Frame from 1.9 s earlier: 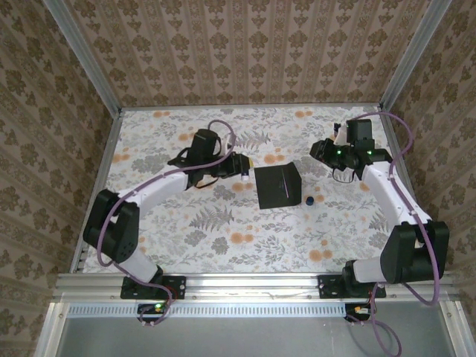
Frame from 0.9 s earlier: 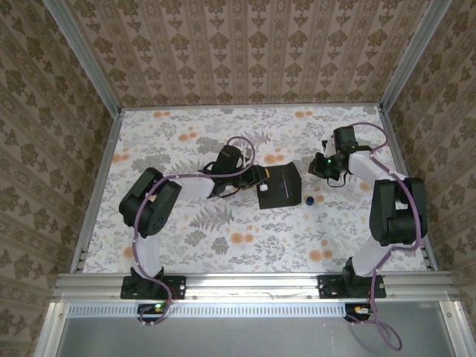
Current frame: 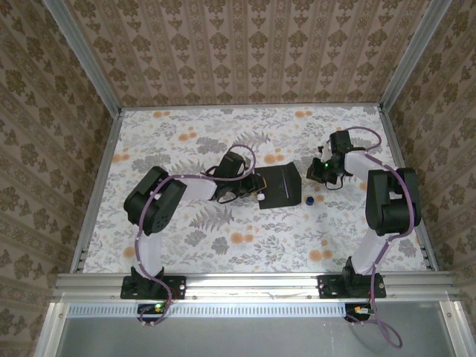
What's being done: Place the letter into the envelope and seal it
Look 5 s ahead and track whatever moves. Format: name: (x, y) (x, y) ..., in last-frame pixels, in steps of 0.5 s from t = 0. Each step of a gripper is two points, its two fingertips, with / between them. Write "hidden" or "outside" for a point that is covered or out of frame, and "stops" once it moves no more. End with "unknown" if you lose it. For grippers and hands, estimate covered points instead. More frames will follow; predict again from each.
robot's right gripper: (308, 177)/(308, 177) (306, 176)/(306, 176) (303, 176)/(303, 176) (294, 175)/(295, 176) (282, 182)/(282, 182) (279, 186)/(280, 186) (279, 185)/(280, 186) (276, 175)/(277, 175) (277, 177)/(277, 178) (278, 178)/(278, 178) (279, 185)/(280, 186)

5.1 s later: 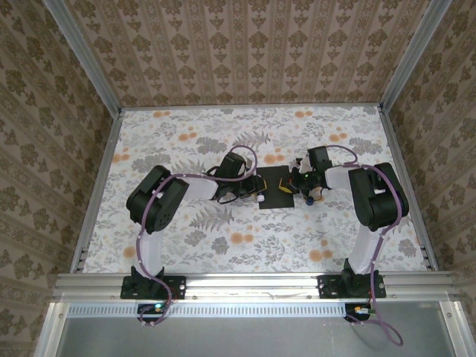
blue and white glue stick: (259, 189) (259, 189) (259, 189) (259, 189) (259, 189) (259, 189) (259, 189) (257, 184) (250, 159) (247, 144) (247, 135)
robot's left gripper: (261, 190)/(265, 188) (261, 190)/(265, 188) (261, 190)/(265, 188) (261, 190)/(265, 188) (261, 190)/(265, 188) (261, 190)/(265, 188) (261, 190)/(265, 188) (261, 190)/(265, 188) (262, 164)/(266, 163) (247, 143)/(248, 143) (254, 129)/(253, 128)
robot's right gripper: (279, 186)/(280, 186) (280, 187)/(280, 187) (279, 179)/(279, 179) (279, 178)/(279, 178) (281, 173)/(281, 173) (283, 184)/(283, 184) (282, 188)/(282, 188) (283, 182)/(283, 182) (281, 154)/(297, 162) (278, 142)/(286, 146) (258, 148)/(261, 147)

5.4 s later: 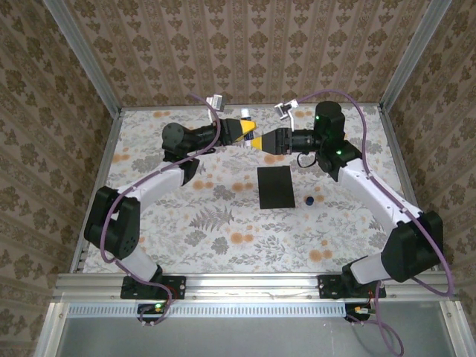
robot's left gripper: (255, 125)/(254, 125) (255, 123)/(253, 123) (254, 122)/(253, 122) (254, 121)/(254, 120) (253, 125)/(256, 123) (248, 137)/(252, 135) (248, 138)/(251, 135) (253, 132)/(256, 131) (254, 125)/(255, 124) (260, 122)/(259, 121) (260, 121)/(259, 120)
robot's right gripper: (252, 143)/(253, 142) (247, 141)/(248, 141) (247, 139)/(248, 140) (247, 138)/(248, 138) (245, 142)/(249, 141) (243, 153)/(247, 151) (243, 153)/(248, 151) (258, 142)/(266, 142) (264, 138)/(265, 139) (249, 140)/(250, 141) (249, 137)/(249, 138)

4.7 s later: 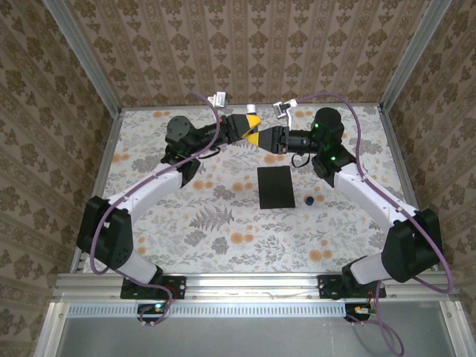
blue and white glue stick: (252, 123) (252, 123) (253, 128) (249, 133) (244, 133) (245, 123) (250, 123) (249, 123) (249, 123) stops
robot's left gripper: (260, 121)/(259, 120) (259, 122)/(259, 121) (258, 127)/(260, 126) (255, 134)/(258, 132) (251, 133)/(254, 131) (249, 122)/(251, 120) (255, 121)/(255, 120) (255, 120)/(255, 119) (254, 121)/(254, 119) (254, 123)/(254, 121) (253, 126)/(255, 124)
robot's right gripper: (249, 138)/(249, 139) (249, 138)/(250, 139) (248, 143)/(252, 142) (248, 148)/(254, 146) (253, 146)/(265, 143) (274, 134)/(276, 136) (255, 139)/(255, 141) (252, 136)/(252, 137) (252, 135)/(252, 136) (249, 138)/(252, 138) (246, 143)/(251, 141)

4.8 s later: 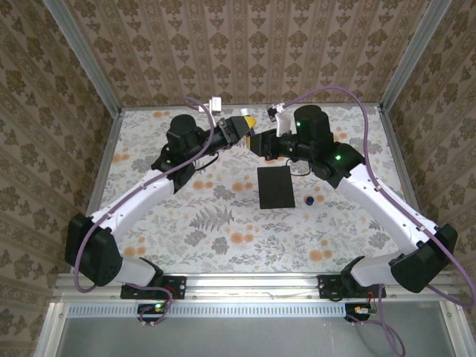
robot's left gripper: (253, 124)/(254, 122) (250, 128)/(252, 125) (251, 129)/(253, 126) (254, 122)/(254, 121) (261, 121)/(261, 120) (262, 120)/(261, 120) (264, 122)/(263, 121) (264, 122)/(264, 122) (261, 122)/(262, 122) (261, 126)/(262, 125) (252, 131)/(254, 131)
robot's right gripper: (247, 141)/(251, 139) (244, 144)/(250, 142) (248, 145)/(258, 141) (273, 138)/(275, 139) (259, 143)/(260, 143) (257, 139)/(258, 139) (255, 139)/(255, 139) (256, 139)/(257, 139) (252, 140)/(255, 140) (250, 143)/(257, 142) (288, 137)/(299, 138)

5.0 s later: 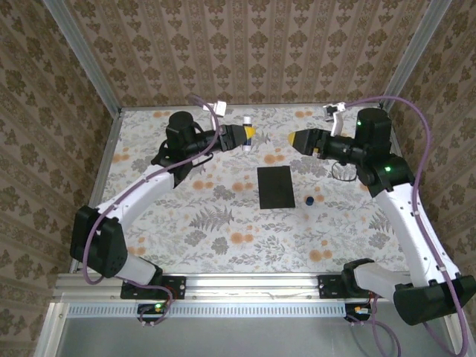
blue and white glue stick: (247, 134) (242, 167) (241, 185) (242, 189) (240, 191) (239, 192) (240, 191) stops
robot's left gripper: (252, 132)/(254, 131) (242, 166)/(246, 171) (243, 178)/(246, 183) (243, 182)/(246, 187) (240, 187)/(243, 192) (238, 190)/(241, 195) (238, 193)/(241, 197) stops
robot's right gripper: (289, 137)/(299, 138) (300, 153)/(317, 161) (305, 164)/(324, 172) (303, 175)/(323, 182) (304, 185)/(323, 191) (305, 192)/(322, 197) (308, 197)/(321, 201) (307, 200)/(318, 203) (307, 201)/(316, 203) (306, 199)/(315, 201) (307, 197)/(313, 198)

